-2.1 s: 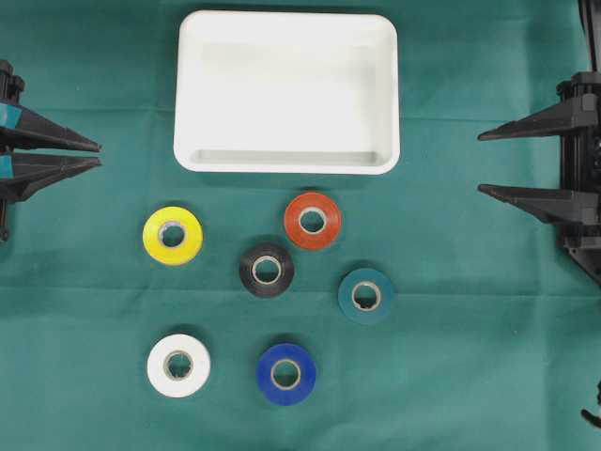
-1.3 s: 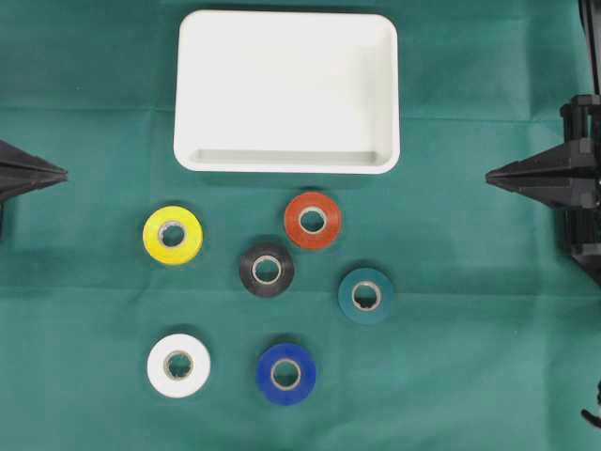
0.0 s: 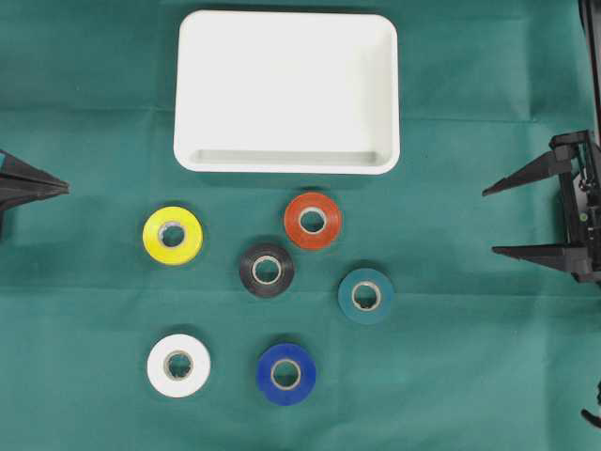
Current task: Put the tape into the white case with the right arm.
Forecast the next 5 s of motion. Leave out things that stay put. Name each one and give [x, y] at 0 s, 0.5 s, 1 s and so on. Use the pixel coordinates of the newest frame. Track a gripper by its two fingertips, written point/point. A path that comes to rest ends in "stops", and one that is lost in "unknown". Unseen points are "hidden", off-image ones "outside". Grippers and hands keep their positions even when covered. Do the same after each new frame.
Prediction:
robot's right gripper: [503, 250]/[493, 194] [503, 251]/[493, 196] [489, 254]/[479, 200] [440, 263]/[431, 211] [383, 263]/[375, 212] [331, 269]/[324, 218] [316, 270]/[310, 221] [322, 268]/[317, 221] [324, 270]/[319, 225] [321, 268]/[317, 224] [319, 244]/[318, 237]

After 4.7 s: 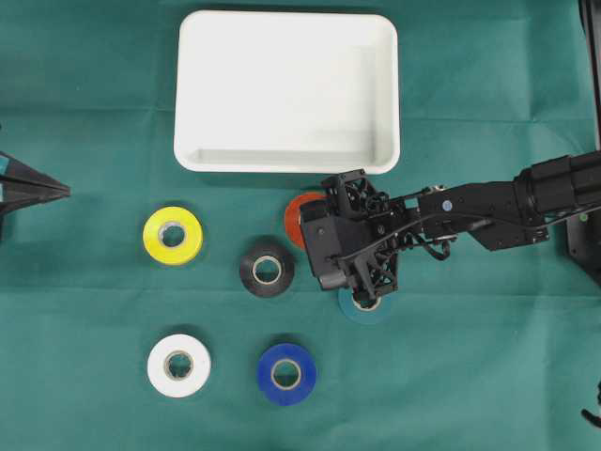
red tape roll: [313, 221] [314, 220] [312, 215] [306, 204] [304, 136] [312, 85] [330, 60] [350, 68] [348, 77] stops
robot's right gripper: [320, 253]/[317, 236] [320, 244]/[319, 237] [320, 243]/[319, 235] [317, 237]/[315, 230] [305, 168]/[305, 160] [307, 94]/[309, 87] [328, 85]/[329, 78] [350, 81]/[352, 74] [347, 95]/[357, 60] [407, 115]/[417, 79] [457, 134]/[468, 98]

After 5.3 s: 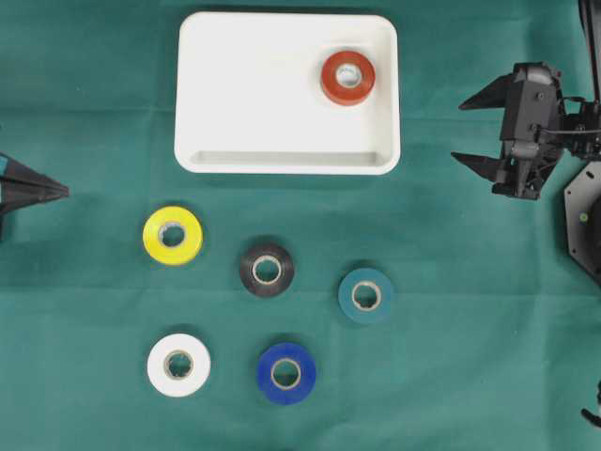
yellow tape roll: [173, 236] [173, 236] [173, 236] [173, 236] [173, 236] [173, 236] [173, 236] [173, 236] [173, 236] [167, 237] [157, 227]
robot's right gripper: [458, 147]/[468, 111] [458, 214]/[459, 176] [437, 218]/[438, 180] [344, 230]/[344, 192] [256, 252]/[255, 213] [197, 270]/[195, 231] [164, 272]/[163, 234] [176, 272]/[176, 234] [173, 270]/[173, 238] [173, 260]/[173, 253] [159, 252]/[159, 244]

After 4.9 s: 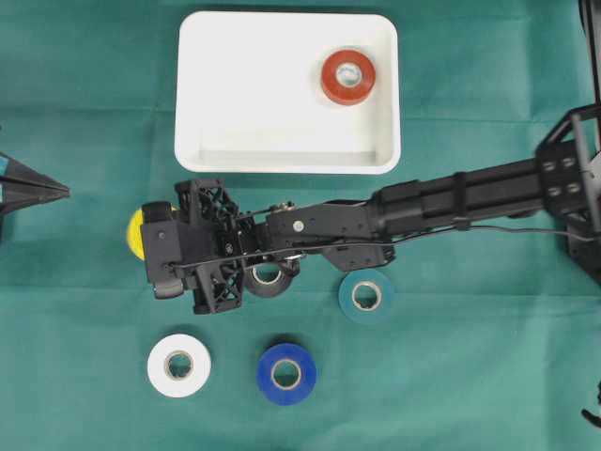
yellow tape roll: [158, 234] [153, 207] [171, 157] [197, 98] [218, 78] [232, 77] [238, 75] [239, 83] stops
robot's right gripper: [166, 255]/[165, 248] [160, 230]/[160, 222] [171, 152]/[173, 144] [190, 99]/[192, 92] [217, 97]/[219, 90] [231, 94]/[234, 87] [229, 85]/[232, 78] [224, 98]/[238, 61] [260, 107]/[274, 70] [344, 132]/[356, 93] [419, 154]/[430, 115]

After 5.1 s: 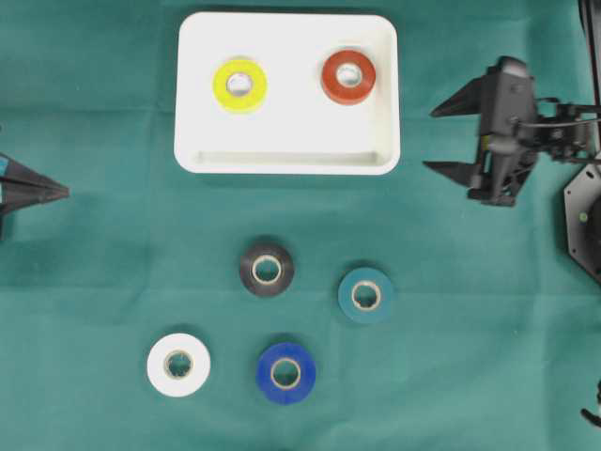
robot's right gripper: [430, 157]/[440, 118] [448, 171]/[457, 132] [451, 225]/[451, 184] [429, 229]/[428, 189] [335, 246]/[334, 205] [271, 261]/[269, 220] [257, 264]/[256, 223] [268, 263]/[267, 224] [265, 260]/[265, 229] [265, 249]/[265, 244] [264, 246]/[264, 241]

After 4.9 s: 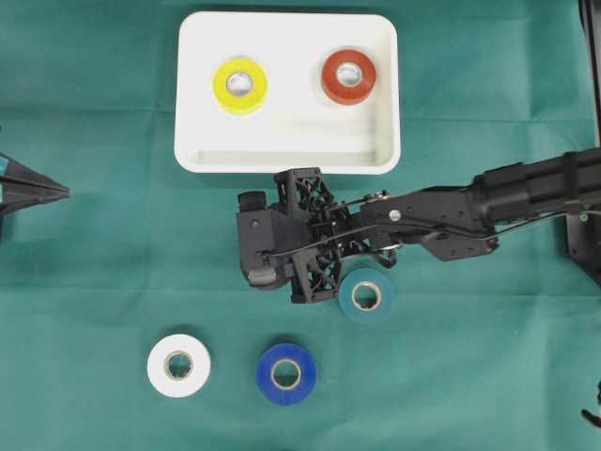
black tape roll: [268, 262] [264, 260] [270, 186] [275, 112] [282, 83] [286, 71] [289, 69] stops
robot's right gripper: [267, 247]/[267, 241] [263, 244]/[263, 238] [263, 175]/[264, 170] [279, 91]/[281, 86] [292, 55]/[294, 50] [289, 51]/[296, 35] [285, 71]/[307, 22] [343, 94]/[364, 45] [397, 125]/[415, 74] [446, 146]/[463, 95] [457, 160]/[472, 108]

